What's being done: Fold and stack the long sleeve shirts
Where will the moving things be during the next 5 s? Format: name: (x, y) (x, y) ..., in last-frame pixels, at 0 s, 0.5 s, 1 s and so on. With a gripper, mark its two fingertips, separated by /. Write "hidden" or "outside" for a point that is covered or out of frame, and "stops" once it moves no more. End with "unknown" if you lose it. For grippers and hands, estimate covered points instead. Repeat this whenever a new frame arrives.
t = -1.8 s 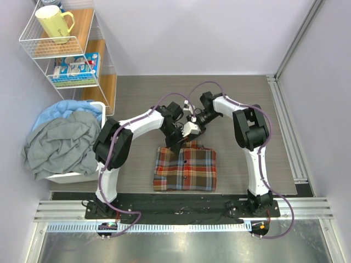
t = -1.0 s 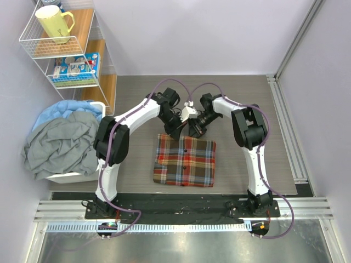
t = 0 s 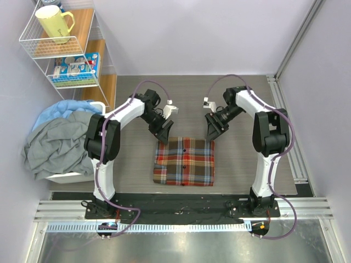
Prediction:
red plaid shirt: (184, 161) (184, 161) (188, 157) (192, 153) (189, 150) (182, 140) (182, 140) (182, 140) (182, 140) (185, 139) (203, 133)
robot's left gripper: (162, 139)/(167, 143) (160, 137)/(164, 140) (162, 127)/(162, 127) (159, 134)/(165, 137) (164, 133)/(164, 133) (151, 114)/(162, 120) (168, 131)/(178, 134) (169, 154)/(177, 148) (175, 130)/(182, 129) (173, 128)/(181, 125) (168, 140)/(175, 138)
robot's right gripper: (207, 141)/(213, 139) (209, 140)/(210, 140) (207, 130)/(207, 130) (208, 130)/(208, 130) (209, 132)/(209, 132) (208, 111)/(218, 112) (183, 137)/(190, 138) (189, 146)/(194, 153) (195, 127)/(201, 132) (190, 119)/(196, 125) (183, 120)/(189, 117)

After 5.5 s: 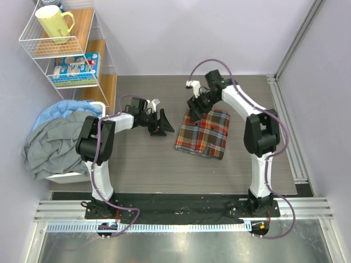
red plaid shirt: (203, 133) (201, 137) (201, 143) (201, 142) (197, 138) (168, 119) (153, 105) (170, 125) (176, 134) (182, 138) (189, 140)
robot's left gripper: (166, 134)/(174, 130) (161, 145)/(167, 139) (171, 145)/(177, 139) (179, 144)/(185, 139) (181, 138)/(181, 138) (156, 113)/(156, 114) (157, 97)/(157, 97) (186, 141)/(188, 146) (176, 115)/(182, 124) (165, 144)/(167, 147) (194, 139)/(201, 145)
robot's right gripper: (191, 122)/(197, 115) (187, 142)/(187, 133) (199, 138)/(201, 127) (203, 145)/(206, 134) (202, 143)/(207, 133) (222, 124)/(232, 125) (218, 126)/(228, 128) (223, 131)/(233, 135) (221, 135)/(229, 141) (220, 134)/(226, 141) (224, 124)/(231, 128)

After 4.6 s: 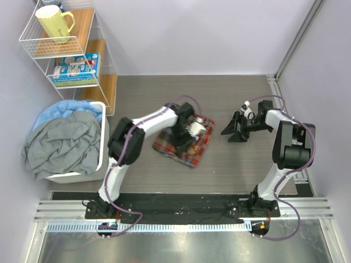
red plaid shirt: (184, 139) (191, 141) (192, 139) (182, 132) (190, 134) (203, 138) (209, 133) (233, 118) (256, 108) (256, 108) (256, 102)
robot's left gripper: (179, 152)/(182, 157) (176, 122)/(184, 125) (158, 132)/(168, 134) (155, 124)/(164, 126) (164, 132)/(167, 133) (163, 131)/(177, 130) (148, 125)/(164, 126) (142, 116)/(158, 119) (139, 116)/(155, 119) (139, 116)/(155, 119) (137, 107)/(153, 111)
robot's right gripper: (222, 134)/(228, 140) (219, 125)/(226, 127) (204, 124)/(205, 124) (196, 105)/(200, 100) (216, 113)/(221, 113) (216, 123)/(229, 120) (195, 148)/(210, 142) (237, 123)/(250, 120) (252, 117)/(263, 111) (248, 120)/(264, 119) (244, 125)/(261, 126)

